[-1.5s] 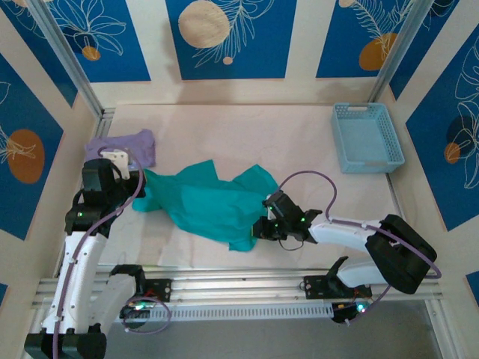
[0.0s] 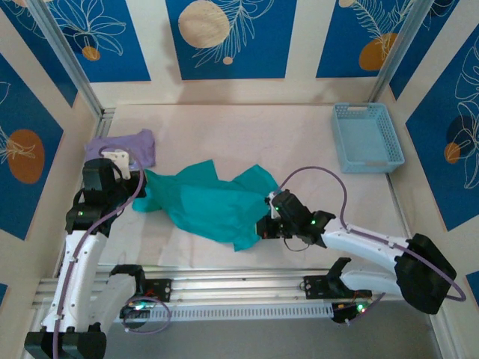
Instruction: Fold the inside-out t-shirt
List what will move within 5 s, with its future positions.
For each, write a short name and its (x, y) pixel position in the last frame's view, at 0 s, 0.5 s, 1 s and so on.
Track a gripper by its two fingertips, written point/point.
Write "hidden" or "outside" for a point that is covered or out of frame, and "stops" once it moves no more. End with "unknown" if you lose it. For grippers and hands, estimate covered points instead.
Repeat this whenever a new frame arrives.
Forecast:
teal t-shirt: (214, 203) (214, 202) (215, 201) (215, 201) (214, 199) (215, 198) (215, 198) (215, 199) (213, 191) (209, 169) (205, 147)
robot's left gripper: (142, 174)/(142, 174) (142, 174)/(142, 174) (142, 174)/(142, 174) (143, 174)/(143, 174) (143, 174)/(143, 174) (143, 173)/(143, 173) (143, 173)/(143, 173) (143, 173)/(143, 173) (143, 173)/(143, 173) (133, 158)/(133, 158) (55, 101)/(55, 101)
robot's right gripper: (257, 228)/(258, 228) (265, 218)/(267, 218) (258, 216)/(263, 215) (261, 225)/(265, 224) (264, 207)/(265, 207) (266, 211)/(268, 210) (262, 211)/(267, 210) (260, 208)/(264, 207) (261, 213)/(263, 212) (283, 175)/(283, 175) (361, 133)/(362, 133)

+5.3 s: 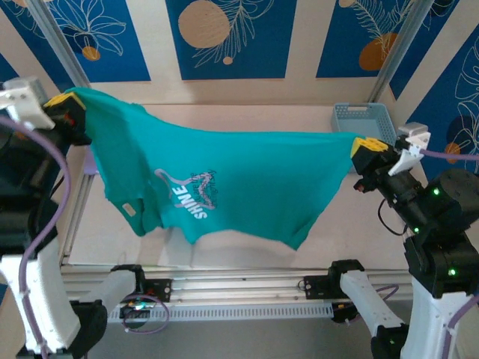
teal t-shirt: (211, 171) (222, 175) (228, 168) (228, 162) (229, 162) (226, 163) (220, 166) stops
robot's left gripper: (73, 92)/(73, 92) (156, 88)/(158, 88) (175, 124)/(189, 122) (247, 187)/(256, 197) (259, 198)/(263, 205) (246, 204)/(246, 204) (237, 206)/(245, 216) (266, 200)/(267, 201) (272, 199)/(272, 199) stops
robot's right gripper: (358, 137)/(358, 137) (311, 108)/(313, 108) (293, 145)/(305, 146) (301, 194)/(314, 195) (303, 194)/(307, 193) (292, 183)/(292, 183) (273, 192)/(273, 192) (274, 192)/(275, 192) (282, 177)/(288, 178) (277, 198)/(286, 198) (278, 191)/(285, 190)

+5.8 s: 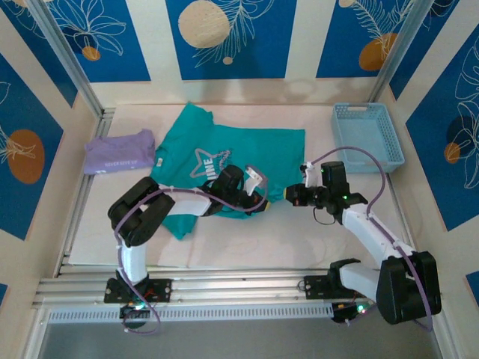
robot's left gripper: (269, 203)/(269, 203) (268, 206)/(268, 206) (269, 207)/(269, 207) (269, 208)/(269, 208) (269, 209)/(269, 209) (269, 209)/(269, 209) (270, 208)/(270, 208) (273, 214)/(273, 214) stops
robot's right gripper: (284, 192)/(285, 192) (283, 199)/(288, 200) (282, 195)/(291, 195) (279, 192)/(288, 192) (276, 191)/(286, 190) (279, 188)/(281, 188) (291, 191)/(292, 192) (289, 210)/(289, 210) (285, 206)/(293, 207) stops

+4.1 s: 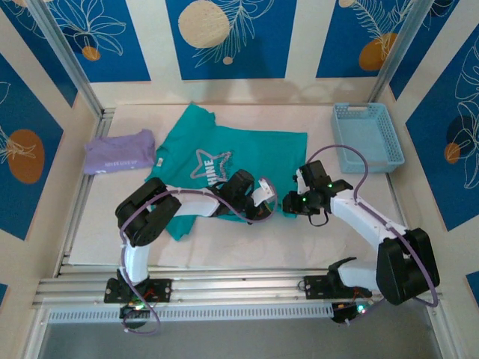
robot's left gripper: (272, 215)/(272, 215) (272, 215)/(272, 215) (272, 215)/(272, 215) (273, 215)/(273, 215) (273, 214)/(273, 214) (273, 214)/(273, 214) (276, 215)/(278, 219) (212, 207)/(223, 210) (167, 230)/(178, 227) (193, 201)/(197, 200) (192, 187)/(204, 186)
robot's right gripper: (285, 207)/(294, 208) (286, 204)/(292, 205) (283, 205)/(290, 207) (285, 206)/(291, 208) (283, 208)/(289, 210) (290, 206)/(291, 206) (298, 197)/(298, 197) (306, 196)/(307, 196) (304, 193)/(304, 193) stops

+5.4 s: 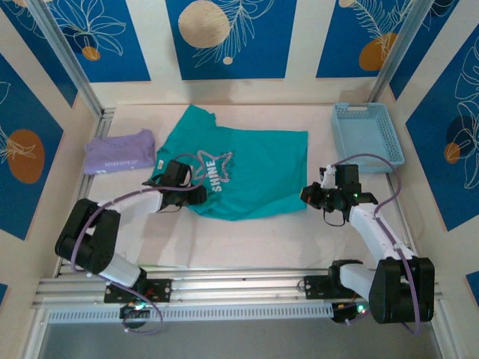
teal t-shirt: (228, 168) (228, 166) (223, 157) (208, 163) (230, 200) (243, 186) (239, 178) stops
robot's left gripper: (192, 197)/(203, 195) (198, 194)/(199, 193) (168, 157)/(168, 157) (43, 128)/(43, 128) (132, 92)/(132, 92) (180, 110)/(192, 109) (169, 160)/(184, 154) (175, 234)/(191, 231) (180, 248)/(195, 247) (181, 248)/(189, 248) (185, 251)/(198, 252)
robot's right gripper: (301, 195)/(301, 195) (301, 195)/(302, 196) (325, 163)/(325, 163) (400, 144)/(401, 144) (376, 121)/(377, 121) (316, 117)/(323, 119) (305, 161)/(315, 165) (328, 197)/(341, 207) (323, 204)/(335, 213) (328, 208)/(329, 209) (327, 206)/(328, 207)

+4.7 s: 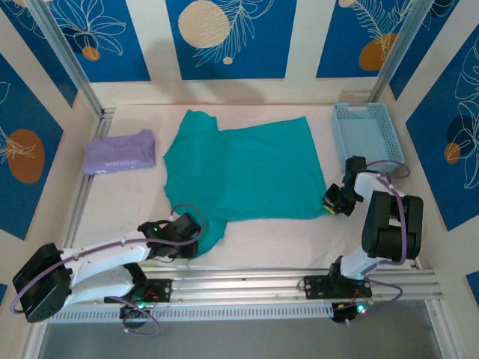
teal t-shirt: (239, 178) (239, 178) (239, 176) (240, 165) (240, 161) (240, 160) (243, 161) (243, 163) (243, 167) stops
robot's left gripper: (183, 248)/(193, 249) (186, 254)/(195, 255) (183, 236)/(183, 236) (176, 192)/(176, 192) (177, 167)/(177, 167) (167, 159)/(180, 155) (187, 187)/(198, 183) (185, 198)/(196, 195) stops
robot's right gripper: (327, 207)/(329, 208) (327, 206)/(328, 207) (326, 202)/(327, 202) (327, 181)/(328, 181) (320, 165)/(322, 167) (303, 160)/(312, 162) (296, 182)/(305, 182) (289, 185)/(301, 184) (213, 171)/(221, 170) (210, 171)/(218, 170) (213, 176)/(216, 175)

